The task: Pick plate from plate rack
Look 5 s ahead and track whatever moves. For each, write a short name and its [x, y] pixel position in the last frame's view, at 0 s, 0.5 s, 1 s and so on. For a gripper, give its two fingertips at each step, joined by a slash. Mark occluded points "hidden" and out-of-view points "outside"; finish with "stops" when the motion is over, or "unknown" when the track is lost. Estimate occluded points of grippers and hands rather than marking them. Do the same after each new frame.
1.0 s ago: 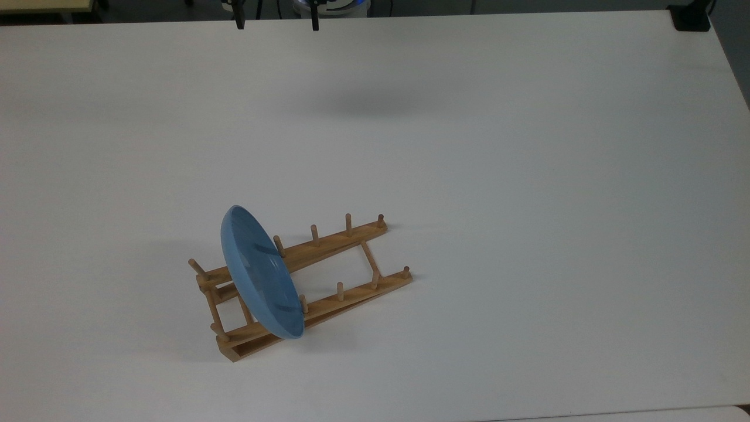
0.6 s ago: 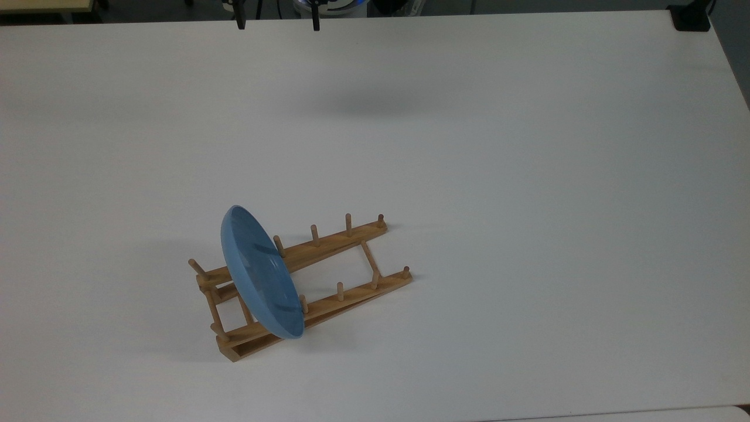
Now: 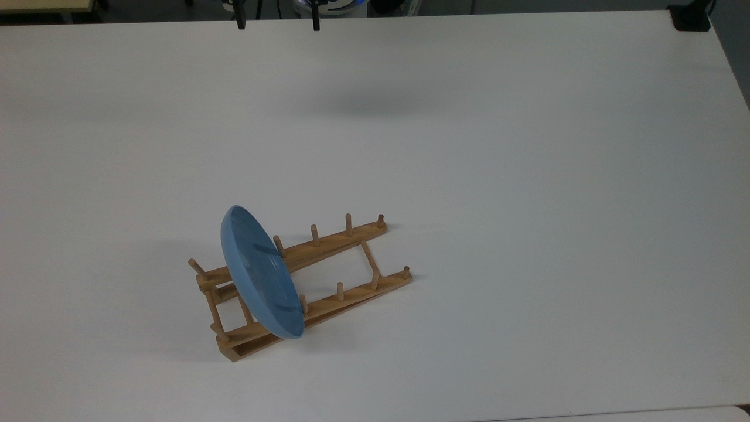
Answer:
blue plate: [262, 272] [262, 272] [262, 272] [262, 272] [262, 272] [262, 272] [264, 271] [269, 275] [255, 251] [261, 151] [279, 99]
wooden plate rack: [300, 287] [300, 287] [300, 287] [300, 287] [300, 287] [300, 287] [300, 287] [314, 292] [320, 295] stops
gripper: [246, 26]/[314, 27] [247, 30]/[315, 28] [236, 44]/[303, 33] [189, 92]/[261, 87] [193, 176]/[263, 180] [200, 211]/[269, 215] [215, 230]/[258, 234] [226, 234]/[236, 235] [202, 210]/[208, 210] [209, 119]/[214, 118] [229, 91]/[233, 89]

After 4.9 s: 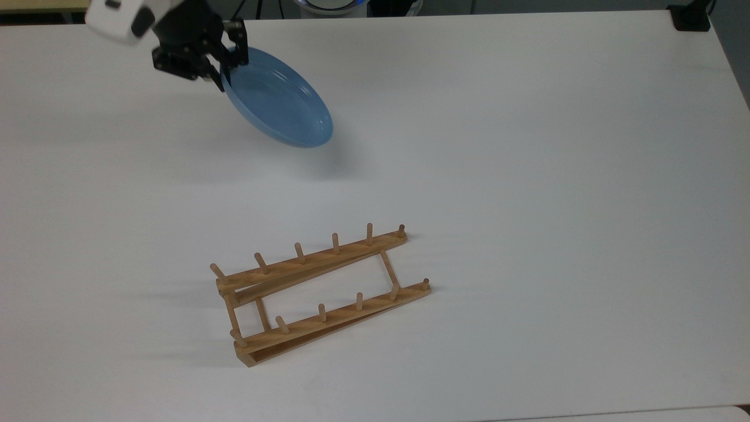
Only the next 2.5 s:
blue plate: [277, 97] [298, 112] [307, 121] [302, 127] stops
gripper: [225, 87]/[229, 85] [253, 111]/[257, 110] [250, 119]/[270, 110] [221, 108]/[270, 91] [233, 33]/[295, 25] [259, 8]/[323, 19]

